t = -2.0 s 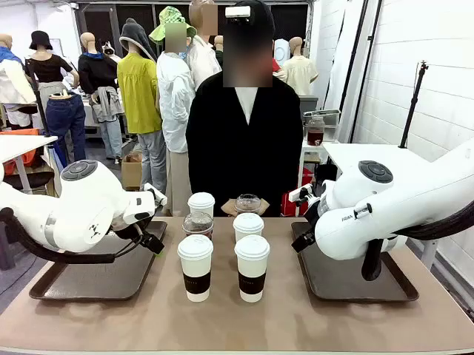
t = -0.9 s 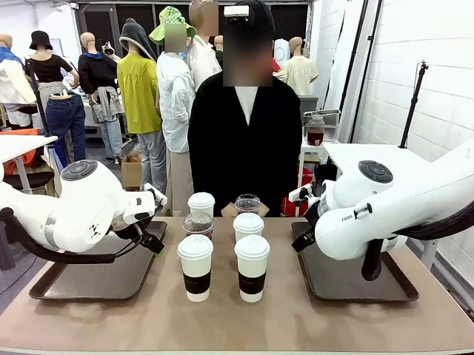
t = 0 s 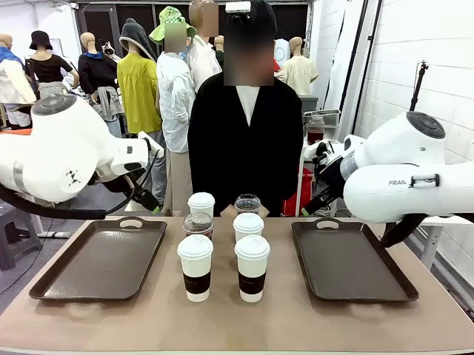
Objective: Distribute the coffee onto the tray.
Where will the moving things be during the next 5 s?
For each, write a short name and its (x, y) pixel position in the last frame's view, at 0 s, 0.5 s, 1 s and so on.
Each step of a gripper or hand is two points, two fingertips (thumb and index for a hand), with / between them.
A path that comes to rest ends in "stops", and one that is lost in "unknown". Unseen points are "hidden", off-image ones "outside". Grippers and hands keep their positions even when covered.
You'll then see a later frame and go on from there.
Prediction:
white lidded paper coffee cup: (201, 218) (201, 218) (201, 218) (201, 218) (201, 218) (201, 218) (201, 218) (201, 218) (198, 210) (178, 192) (159, 186)
hand on the left: (238, 206)/(242, 217) (238, 208)/(241, 218) (237, 209)/(240, 219) (236, 211)/(237, 220) (234, 214)/(230, 222) (226, 192)/(222, 196) (221, 188)/(201, 195) (218, 200)/(197, 203) (212, 193)/(192, 194) (193, 171)/(170, 168) (173, 163)/(150, 164)
hand on the right: (253, 208)/(248, 217) (252, 209)/(248, 219) (252, 210)/(248, 220) (254, 211)/(251, 221) (258, 214)/(260, 222) (276, 217)/(278, 224) (278, 219)/(280, 226) (278, 219)/(280, 226) (278, 220)/(281, 227) outside outside
robot's left gripper: (159, 214)/(137, 199) (155, 209)/(133, 194) (161, 198)/(141, 183) (161, 192)/(146, 179) stops
robot's right gripper: (325, 199)/(304, 212) (326, 198)/(306, 211) (326, 185)/(308, 196) (326, 179)/(312, 190) (324, 184)/(310, 195) (325, 183)/(310, 194) (325, 183)/(310, 194) (325, 183)/(310, 194) (325, 183)/(310, 194) (327, 179)/(314, 191) (330, 180)/(322, 194)

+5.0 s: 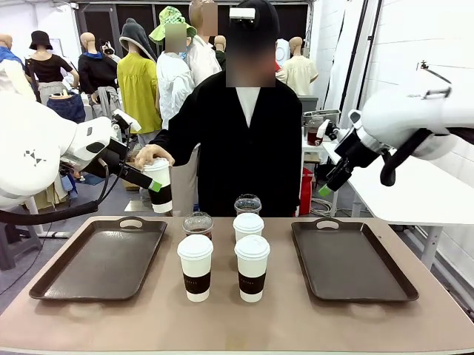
white lidded paper coffee cup: (159, 186) (130, 187) (103, 204) (101, 208) (100, 213) stops
hand on the left: (173, 163)/(150, 164) (143, 167)/(121, 167) (117, 186)/(92, 186) (151, 195)/(134, 196) (185, 203)/(176, 206) outside outside outside outside (186, 209)/(175, 216) (164, 203)/(157, 209)
robot's right gripper: (330, 180)/(322, 194) (327, 192)/(329, 210) (326, 206)/(331, 224) (325, 205)/(331, 223) (311, 205)/(314, 222) (301, 209)/(302, 225) (299, 212)/(301, 228) (299, 212)/(301, 227) (289, 213)/(293, 227) (282, 214)/(286, 228) (273, 216)/(278, 227)

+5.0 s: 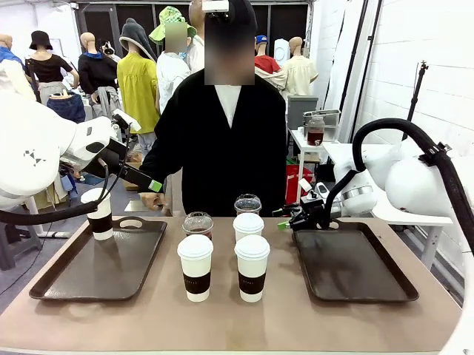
white lidded paper coffee cup: (196, 268) (196, 268) (196, 268) (196, 268) (188, 261) (168, 243) (135, 229) (94, 226) (83, 227) (81, 230) (80, 231)
hand on the left: (164, 203)/(157, 209) (163, 225)/(151, 233) (204, 226)/(188, 237) (208, 233)/(193, 247) (201, 230)/(186, 244) (180, 211)/(161, 222) (149, 200)/(129, 211) (110, 196)/(84, 209) (99, 198)/(68, 210) (97, 199)/(63, 207) (137, 197)/(114, 201)
robot's right gripper: (273, 216)/(278, 227) (271, 217)/(275, 227) (269, 218)/(273, 228) (264, 218)/(268, 228) (261, 213)/(264, 224) (255, 213)/(259, 224) (251, 214)/(255, 224) (248, 215)/(253, 225) (243, 216)/(248, 226) (241, 218)/(247, 228) (237, 220)/(242, 229)

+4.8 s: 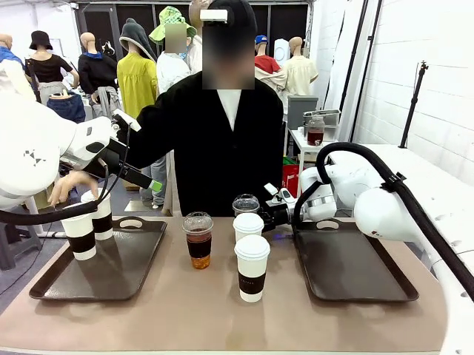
white lidded paper coffee cup: (252, 268) (252, 268) (252, 268) (252, 268) (252, 268) (252, 268) (252, 268) (252, 268) (252, 268) (238, 252) (204, 219)
clear plastic iced coffee cup: (245, 219) (244, 218) (251, 209) (261, 201) (286, 202) (308, 206) (317, 214) (319, 218) stops
hand on the left: (97, 197)/(61, 201) (196, 197)/(192, 202) (201, 208)/(196, 214) (204, 215)/(198, 221) (197, 218)/(189, 223) (188, 209)/(180, 217) (200, 188)/(194, 202) (238, 199)/(228, 220) (261, 227)/(246, 254) (249, 218)/(233, 239) (218, 184)/(195, 196)
robot's right gripper: (238, 219)/(244, 229) (236, 221)/(240, 228) (238, 217)/(242, 224) (253, 204)/(257, 211) (277, 202)/(280, 209) (300, 208)/(303, 216) (309, 217)/(311, 226) stops

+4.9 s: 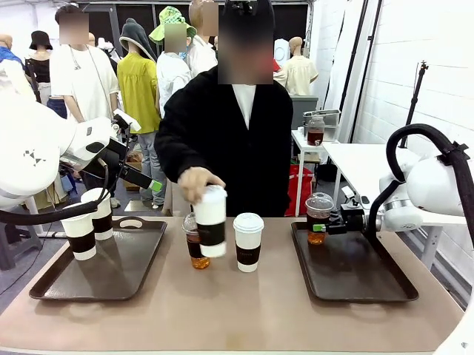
white lidded paper coffee cup: (211, 221) (176, 213) (141, 205) (97, 219) (69, 242) (61, 252) stops
hand on the left: (224, 186)/(201, 198) (191, 179)/(167, 190) (158, 173)/(132, 181) (116, 187)/(83, 197) (91, 213)/(50, 225) (84, 224)/(45, 231) (110, 219)/(81, 226) (157, 210)/(139, 220) (204, 202)/(197, 213) (216, 202)/(212, 213) (203, 209)/(199, 218)
hand on the right: outside outside outside outside outside outside outside outside (281, 217)/(284, 224) (275, 207)/(279, 215) (265, 190)/(270, 199)
robot's right gripper: (310, 219)/(313, 228) (311, 219)/(314, 228) (319, 224)/(321, 232) (331, 226)/(331, 234) (333, 228)/(333, 236) (333, 228)/(333, 236) (336, 232)/(335, 240) (329, 234)/(330, 244) (310, 236)/(314, 248) (298, 236)/(303, 249) (298, 239)/(303, 252)

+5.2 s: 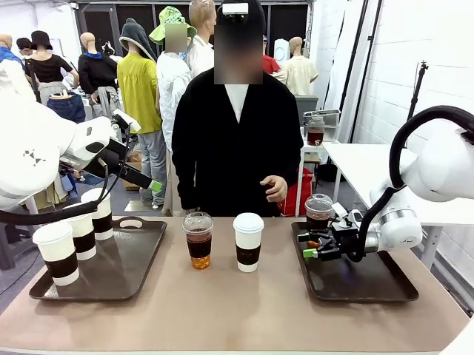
white lidded paper coffee cup: (248, 242) (248, 242) (248, 240) (250, 230) (238, 204) (225, 187) (201, 191) (161, 196) (134, 210) (131, 215) (131, 216)
hand on the left: (199, 212)/(193, 220) (194, 211)/(188, 218) (190, 209)/(184, 216) (191, 206)/(187, 213) (213, 177)/(209, 187) (228, 159)/(221, 172) (210, 168)/(199, 178) (174, 175)/(155, 179) (149, 190)/(123, 194) (169, 196)/(151, 202) (200, 200)/(191, 205)
hand on the right: (261, 183)/(267, 192) (249, 209)/(266, 219) (239, 228)/(265, 240) (240, 221)/(260, 232) (229, 197)/(244, 206) (218, 181)/(227, 189) (220, 188)/(225, 195) (240, 201)/(244, 208) outside outside outside
robot's right gripper: (298, 240)/(303, 254) (298, 240)/(304, 253) (299, 240)/(304, 253) (299, 240)/(304, 253) (299, 240)/(304, 253) (298, 240)/(303, 253) (283, 232)/(287, 245) (262, 231)/(265, 245) (252, 230)/(254, 243) (253, 229)/(255, 243) (244, 229)/(244, 241)

